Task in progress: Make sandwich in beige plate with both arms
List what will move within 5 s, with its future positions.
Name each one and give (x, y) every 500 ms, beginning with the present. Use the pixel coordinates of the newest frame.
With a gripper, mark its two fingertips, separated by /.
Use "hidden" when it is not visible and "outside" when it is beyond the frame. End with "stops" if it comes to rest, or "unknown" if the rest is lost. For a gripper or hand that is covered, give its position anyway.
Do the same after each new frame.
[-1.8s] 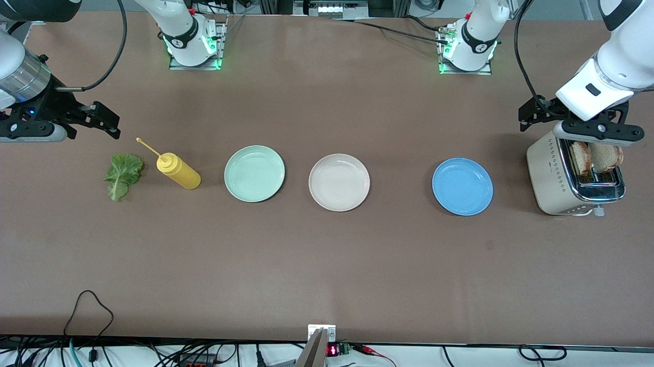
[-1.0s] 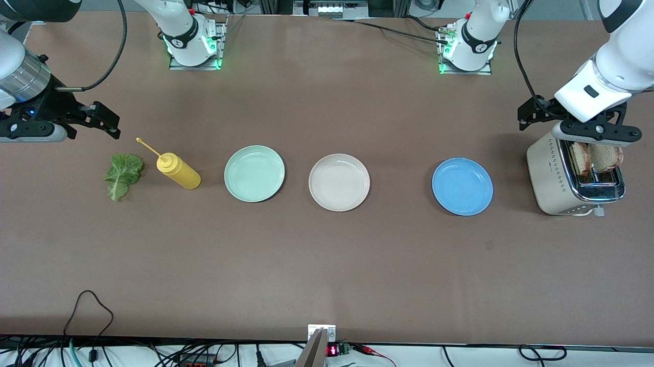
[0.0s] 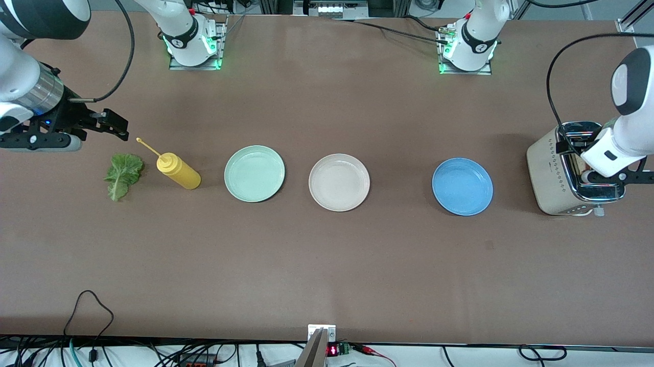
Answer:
bread slice: (581, 158) (581, 158) (581, 158) (572, 157) (513, 147) (454, 138) (392, 148) (362, 165) (340, 177) (340, 180) (341, 182)
yellow mustard bottle: (179, 170) (179, 170) (179, 170) (179, 170) (179, 170) (179, 170) (179, 170) (179, 170) (178, 172) (176, 178) (172, 191)
robot's left gripper: (562, 151)/(602, 150) (566, 164)/(602, 165) (574, 158)/(587, 158) (588, 145)/(591, 145) (567, 122)/(571, 122) (471, 125)/(473, 126) (387, 151)/(389, 152) (360, 175)/(360, 176) (351, 171)/(352, 172) (352, 169)/(357, 183) (372, 167)/(382, 190)
robot's right gripper: (86, 138)/(124, 138) (93, 142)/(130, 137) (90, 151)/(115, 131) (97, 160)/(109, 130) (115, 173)/(123, 143) (140, 183)/(146, 155) (161, 185)/(166, 158) (180, 188)/(184, 162) (186, 188)/(189, 163) (188, 186)/(191, 170) (183, 205)/(186, 188)

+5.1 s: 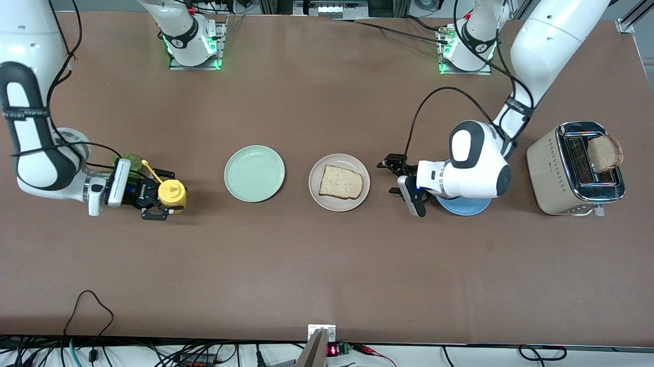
yellow mustard bottle: (172, 194) (203, 206) (246, 205) (278, 185) (294, 180) (293, 185) (280, 190) (237, 193) (197, 188) (183, 179) (184, 174)
robot's left gripper: (378, 166)/(389, 189) (414, 159)/(431, 182) (457, 147)/(482, 168) (489, 134)/(526, 146) (525, 147)/(566, 151) (526, 124)/(567, 130) stops
robot's right gripper: (186, 208)/(189, 191) (208, 220)/(211, 203) (245, 217)/(247, 203) (279, 198)/(282, 187) (291, 193)/(292, 183) (297, 195)/(298, 186) (281, 204)/(284, 193) (235, 207)/(238, 193) (199, 201)/(201, 187) (198, 185)/(199, 173) (196, 179)/(197, 167)

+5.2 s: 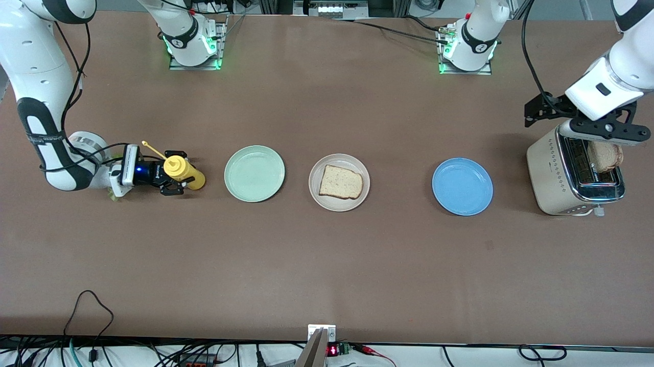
bread slice: (605, 155) (605, 155) (605, 155) (605, 155) (605, 155) (605, 155) (605, 155) (605, 155) (605, 153) (611, 148) (594, 140)
green lettuce leaf: (124, 175) (124, 175) (124, 175) (124, 175) (124, 175) (124, 175) (124, 175) (124, 175) (124, 175) (124, 172) (107, 165)
robot's left gripper: (527, 124)/(568, 130) (550, 131)/(591, 134) (573, 134)/(613, 133) (589, 140)/(627, 136) (604, 145)/(640, 141) (603, 156)/(634, 152) (599, 156)/(626, 155) (604, 154)/(609, 154) (606, 152)/(609, 152) (621, 144)/(625, 144) (604, 131)/(607, 132)
robot's right gripper: (197, 178)/(198, 167) (196, 183)/(198, 164) (178, 188)/(181, 162) (149, 185)/(150, 158) (114, 189)/(118, 161) (88, 193)/(103, 169) (85, 183)/(109, 172) (88, 185)/(116, 182) (96, 193)/(123, 190) (109, 194)/(119, 193) (112, 191)/(113, 191)

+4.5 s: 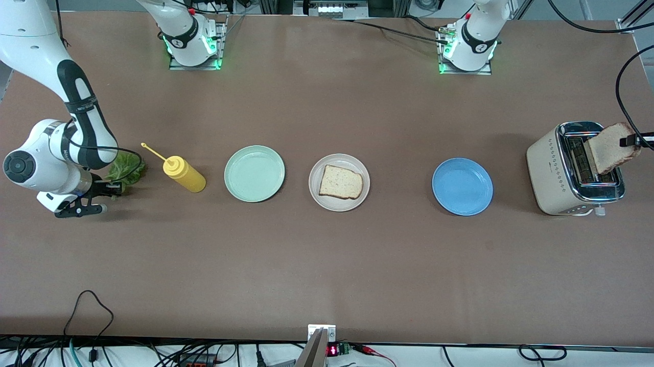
bread slice: (612, 148) (593, 139) (582, 135) (582, 135) (582, 135) (582, 135) (582, 135) (582, 135) (582, 134) (577, 133) (556, 128)
green lettuce leaf: (124, 171) (105, 165) (89, 164) (82, 168) hidden hidden (321, 182) (334, 188) (338, 190) stops
robot's left gripper: (621, 143)/(624, 143) (601, 131)/(605, 131) (592, 129)/(596, 130) (593, 129)/(597, 130) (594, 129)/(597, 130) (594, 129)/(598, 130) (594, 129)/(598, 130) (594, 129)/(598, 130) (594, 128)/(597, 129) (590, 128)/(594, 129) (564, 123)/(568, 124)
robot's right gripper: (110, 194)/(118, 193) (110, 191)/(112, 190) (88, 189)/(89, 188) (129, 192)/(130, 190) (203, 180)/(203, 178) (296, 175)/(296, 174) (343, 186)/(343, 185) (354, 195)/(355, 192) (334, 195)/(343, 176) (263, 197)/(289, 171) (215, 189)/(251, 184)

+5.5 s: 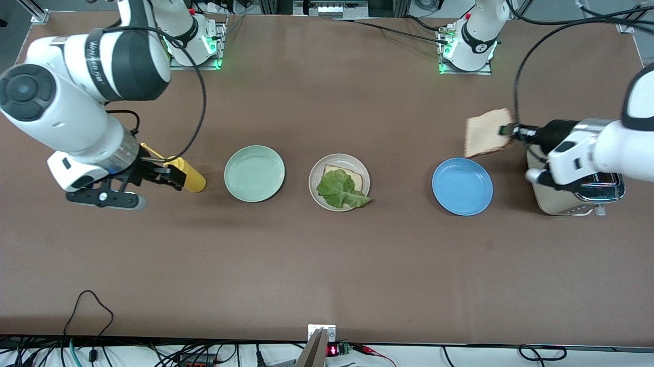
bread slice: (488, 133) (408, 152) (362, 170) (344, 179) stops
robot's left gripper: (498, 130)/(501, 131) (409, 150)/(412, 151) (373, 176)/(374, 176) (354, 177)/(355, 178) (353, 178)/(354, 179) (354, 178)/(362, 185) (371, 174)/(386, 184) (407, 170)/(431, 181) (446, 167)/(476, 179) (494, 150)/(532, 161) (530, 126)/(574, 131)
robot's right gripper: (140, 183)/(178, 187) (115, 178)/(153, 184) (102, 170)/(139, 175) (86, 146)/(123, 151) (82, 138)/(120, 143) (73, 138)/(111, 143) (72, 138)/(110, 143) (70, 138)/(109, 140) (68, 135)/(108, 136) (60, 134)/(102, 135) (59, 132)/(101, 133)

